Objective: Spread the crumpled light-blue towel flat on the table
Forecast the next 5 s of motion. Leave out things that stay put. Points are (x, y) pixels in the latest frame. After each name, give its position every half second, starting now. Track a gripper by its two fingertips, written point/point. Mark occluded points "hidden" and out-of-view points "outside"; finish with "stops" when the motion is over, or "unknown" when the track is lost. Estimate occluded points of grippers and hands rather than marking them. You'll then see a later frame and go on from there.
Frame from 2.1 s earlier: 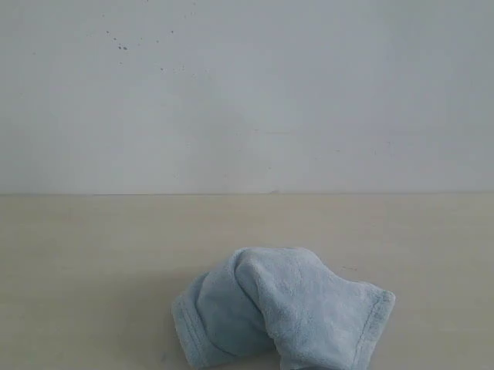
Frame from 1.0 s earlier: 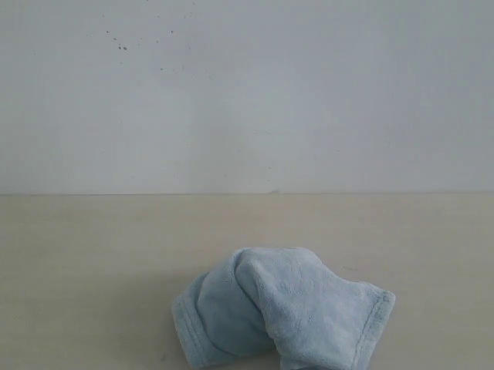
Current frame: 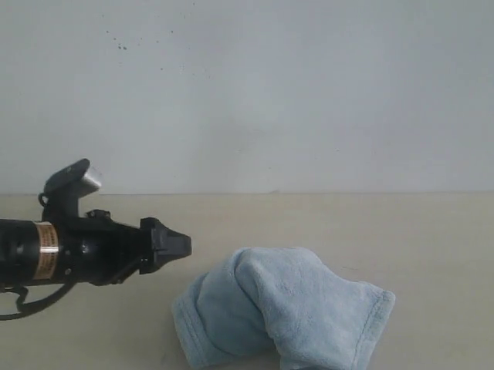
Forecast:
light-blue towel: (283, 311) (283, 311) (287, 310) (217, 302) (189, 294) (172, 285) (190, 317) (210, 342) (201, 341) (192, 339) (186, 341)
robot's left gripper: (154, 256)/(192, 248) (175, 303)/(211, 293) (214, 298)/(217, 296) (202, 216)/(204, 217) (181, 197)/(183, 197) (171, 182)/(173, 182) (167, 298)/(169, 299) (151, 364)/(153, 366) (133, 323)/(136, 323) (127, 314)/(130, 314) (132, 320)/(135, 321)
robot's right gripper: outside outside outside outside outside outside outside outside (331, 317)/(370, 307) (245, 325)/(283, 304) (238, 363)/(259, 345)

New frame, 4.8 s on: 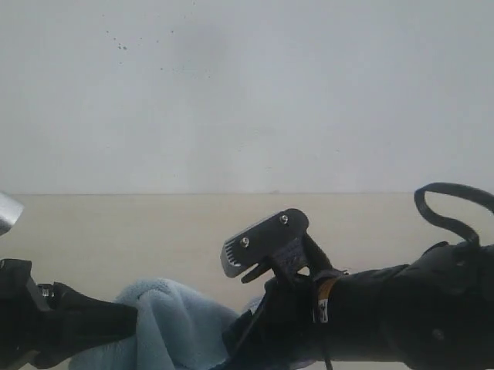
light-blue towel: (187, 338) (186, 344) (184, 347) (182, 347) (182, 345) (177, 345) (172, 342) (165, 332) (161, 326) stops
robot's left gripper: (131, 320)/(134, 320) (120, 319)/(148, 323) (98, 274)/(139, 280) (115, 306)/(153, 319) (144, 343)/outside (142, 338)/(166, 367) (145, 332)/(148, 334) (132, 303)/(134, 305) (128, 296)/(130, 298) stops
robot's right gripper: (226, 343)/(262, 315) outside outside (201, 344)/(205, 340) (197, 329)/(200, 325) (161, 351)/(165, 346) (161, 349)/(165, 343) outside/(247, 348) outside outside (288, 367)/(292, 353)

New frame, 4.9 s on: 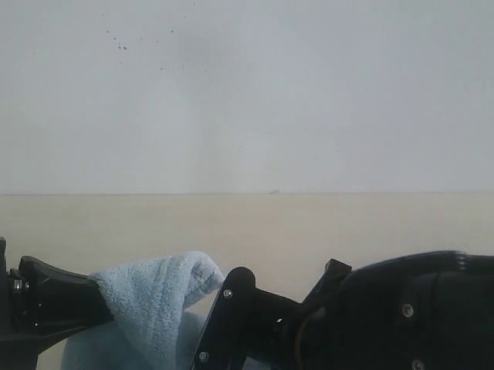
light-blue towel: (163, 326) (170, 326) (228, 345) (225, 347) (225, 347) (225, 347) (225, 347) (229, 346) (234, 336) (234, 335) (243, 333)
robot's left gripper: (128, 296)/(130, 298) (128, 296)/(130, 299) outside (109, 368)/outside outside outside outside outside (216, 299)/(220, 303) (212, 288)/(216, 291) (207, 273)/(211, 276)
robot's right gripper: outside/(295, 347) (318, 317)/(319, 316) (358, 303)/(359, 301) (354, 331)/(355, 328) (348, 331)/(348, 328) (347, 331)/(348, 329) (347, 332)/(348, 330) (348, 332)/(349, 330) (380, 344)/(381, 342) (445, 330)/(445, 328) (474, 333)/(475, 330)

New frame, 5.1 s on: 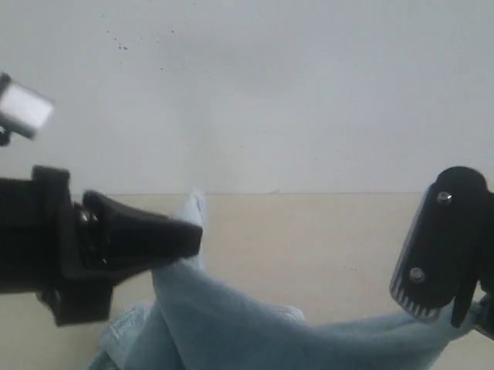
light-blue towel: (245, 332) (228, 200) (236, 184) (236, 177) (222, 177) (247, 183) (324, 215) (315, 260) (291, 307) (277, 307) (265, 310)
robot's left gripper: (196, 235)/(200, 238) outside outside outside outside outside outside outside (143, 54)/(171, 67) (172, 213)/(191, 255) (172, 216)/(191, 256)
robot's right gripper: (480, 322)/(481, 320) outside outside outside outside outside outside (353, 37)/(354, 35) (327, 202)/(328, 199) (269, 187)/(270, 185) (247, 195)/(249, 193)

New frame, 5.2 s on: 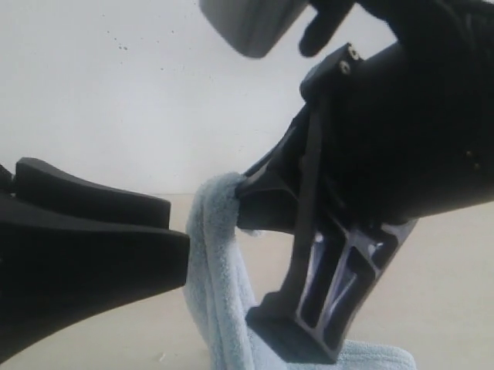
light-blue towel: (260, 313) (249, 324) (244, 327) (227, 319) (250, 323) (262, 324) (257, 325) (243, 328) (217, 317) (182, 283) (127, 280)
robot's left gripper: (173, 218)/(191, 260) (177, 232)/(191, 281) (195, 255)/(213, 303) (181, 213)/(207, 255) (174, 212)/(192, 269) (197, 246)/(217, 299) (195, 254)/(218, 302) (196, 255)/(216, 297) (202, 271)/(204, 276) (135, 175)/(139, 179) (24, 100)/(28, 103)
robot's right gripper: (235, 203)/(236, 201) (206, 234)/(208, 232) (187, 242)/(188, 240) (193, 249)/(194, 246) (259, 230)/(260, 228) (249, 233)/(250, 231) (227, 243)/(228, 241) (205, 268)/(206, 266) (207, 266)/(208, 262) (351, 278)/(367, 222) (407, 326)/(427, 277)

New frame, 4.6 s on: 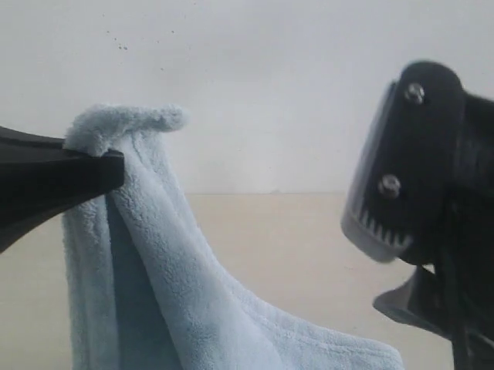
light-blue towel: (173, 277) (116, 281) (82, 288) (85, 302) (105, 328) (123, 362) (129, 363) (134, 366) (134, 366) (135, 366) (139, 367)
robot's left gripper: (121, 162)/(124, 166) outside outside outside outside outside outside stops
robot's right gripper: (379, 301)/(395, 244) (411, 309)/(434, 265) (375, 340)/(400, 312) outside/(366, 362) outside/(339, 352) outside/(332, 349) outside/(323, 367) outside/(286, 359) outside/(283, 362) outside/(286, 368) (269, 320)/(281, 310)

